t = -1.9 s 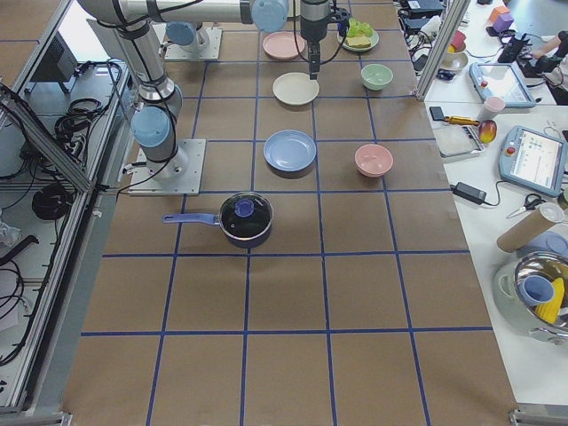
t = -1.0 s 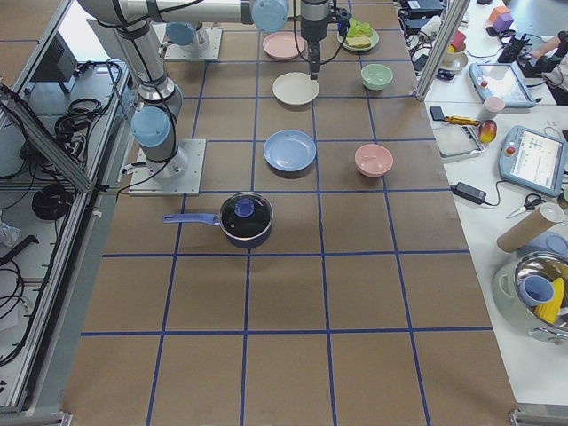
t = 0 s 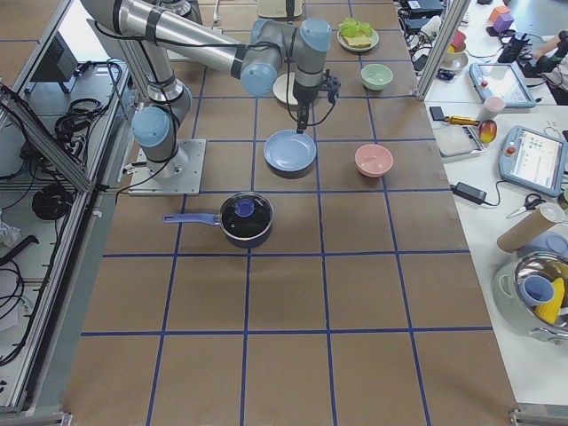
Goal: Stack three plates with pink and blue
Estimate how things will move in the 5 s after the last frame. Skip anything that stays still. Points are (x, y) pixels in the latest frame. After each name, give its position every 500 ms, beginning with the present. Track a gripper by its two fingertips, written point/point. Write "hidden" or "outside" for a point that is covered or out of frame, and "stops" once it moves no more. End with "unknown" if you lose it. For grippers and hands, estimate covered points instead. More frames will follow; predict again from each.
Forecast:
blue plate: (289, 150) (289, 150) (289, 150) (289, 150) (289, 150) (294, 149) (300, 148) (303, 146) (305, 142) (306, 139) (307, 137)
robot's left gripper: (285, 12)/(286, 23) (281, 22)/(282, 34) (281, 32)/(282, 42) (279, 38)/(281, 46) (277, 42)/(277, 49) (276, 47)/(277, 53) (278, 48)/(278, 55) (279, 51)/(279, 56) (279, 53)/(279, 56) (280, 53)/(280, 54) (285, 48)/(285, 49)
robot's right gripper: (300, 114)/(300, 134) (287, 148)/(285, 168) (286, 158)/(284, 178) (288, 160)/(287, 179) (288, 167)/(288, 172) (295, 166)/(295, 167) (303, 164)/(303, 165) (305, 163)/(305, 164) (306, 161)/(306, 162) (308, 156)/(308, 157) (308, 154)/(308, 155)

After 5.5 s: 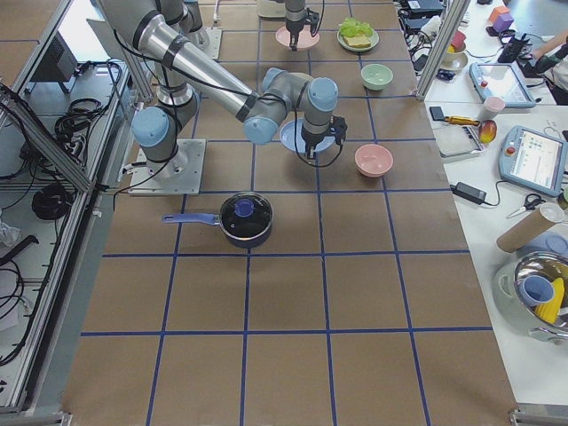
pink plate: (297, 36) (302, 44) (304, 54) (305, 66) (303, 73) (300, 79) (297, 78) (296, 79) (296, 80) (296, 82) hidden
robot's left gripper: (292, 44)/(292, 45) (297, 53)/(297, 54) (302, 64)/(301, 64) (306, 77)/(306, 78) (305, 85)/(305, 86) (303, 89)/(303, 89) stops

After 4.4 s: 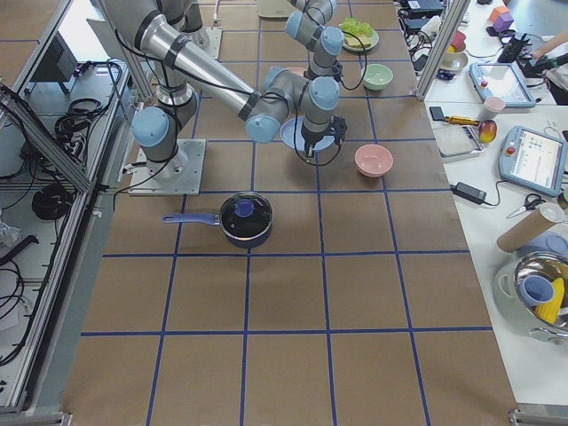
blue plate: (307, 134) (307, 134) (307, 134) (306, 129) (304, 121) (306, 106) (307, 96) (304, 91) (302, 87) stops
robot's left gripper: (304, 92)/(304, 93) (303, 91)/(303, 92) (301, 85)/(305, 95) (303, 68)/(310, 85) (310, 37)/(314, 55) (316, 7)/(318, 23) outside/(311, 4) outside stops
robot's right gripper: (307, 151)/(307, 152) (307, 151)/(307, 152) (307, 151)/(307, 152) (307, 147)/(307, 148) (301, 138)/(301, 139) (304, 122)/(304, 123) (298, 104)/(298, 105) (296, 97)/(296, 98) (296, 97)/(295, 98) (298, 92)/(295, 102) (309, 85)/(304, 102)

